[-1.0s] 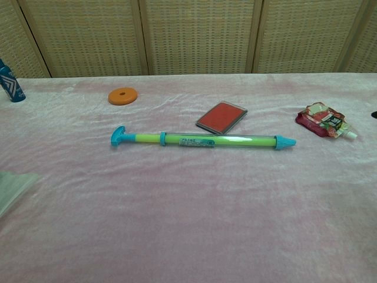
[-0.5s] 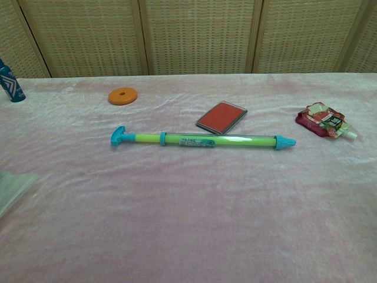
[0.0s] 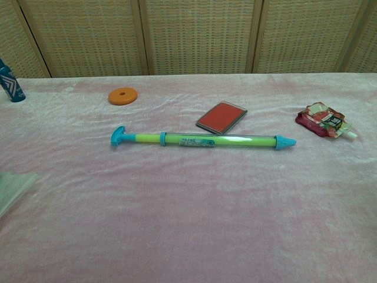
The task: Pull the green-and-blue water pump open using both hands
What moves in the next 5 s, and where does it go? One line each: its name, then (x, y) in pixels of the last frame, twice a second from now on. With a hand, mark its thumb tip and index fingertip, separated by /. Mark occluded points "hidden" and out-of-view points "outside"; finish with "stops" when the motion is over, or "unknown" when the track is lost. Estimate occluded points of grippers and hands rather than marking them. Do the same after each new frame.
green-and-blue water pump: (203, 140) (203, 140) (203, 140) (203, 140) (203, 140) (203, 140) (207, 146) (203, 130) (188, 110) (181, 102) (186, 107)
left robot hand: outside (0, 109)/(9, 58) (62, 122)/(79, 89) (104, 124)/(115, 104) (124, 135)/(133, 120) (140, 145)/(146, 131) (147, 150)/(151, 139) (137, 134)/(140, 124) (118, 117)/(120, 106) (111, 111)/(113, 99) (116, 115)/(118, 103)
right robot hand: outside outside outside outside outside outside outside outside (376, 121)/(369, 78) (360, 121)/(332, 76) (311, 120)/(289, 73)

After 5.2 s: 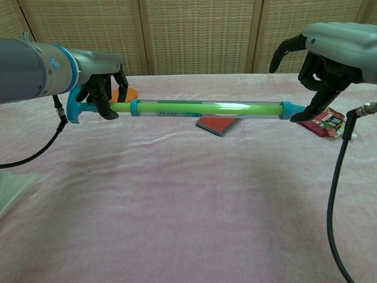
green-and-blue water pump: (188, 108) (197, 108) (199, 110) (198, 111) (197, 110) (196, 107) (195, 100) (196, 98) (202, 98) (198, 125) (188, 159)
left robot hand: (118, 116)/(120, 104) (122, 116)/(125, 104) (124, 116)/(127, 103) (119, 117)/(121, 104) (103, 118)/(104, 105) (78, 117)/(78, 104) (63, 114)/(63, 101) (57, 114)/(56, 101) (54, 113)/(54, 100) (49, 119)/(63, 89) (40, 126)/(72, 72)
right robot hand: (291, 120)/(272, 72) (289, 120)/(280, 92) (291, 126)/(287, 107) (297, 127)/(295, 110) (313, 124)/(311, 108) (336, 118)/(333, 102) (352, 108)/(350, 92) (364, 104)/(363, 88) (372, 105)/(370, 89) (376, 110)/(374, 82) (376, 115)/(374, 71)

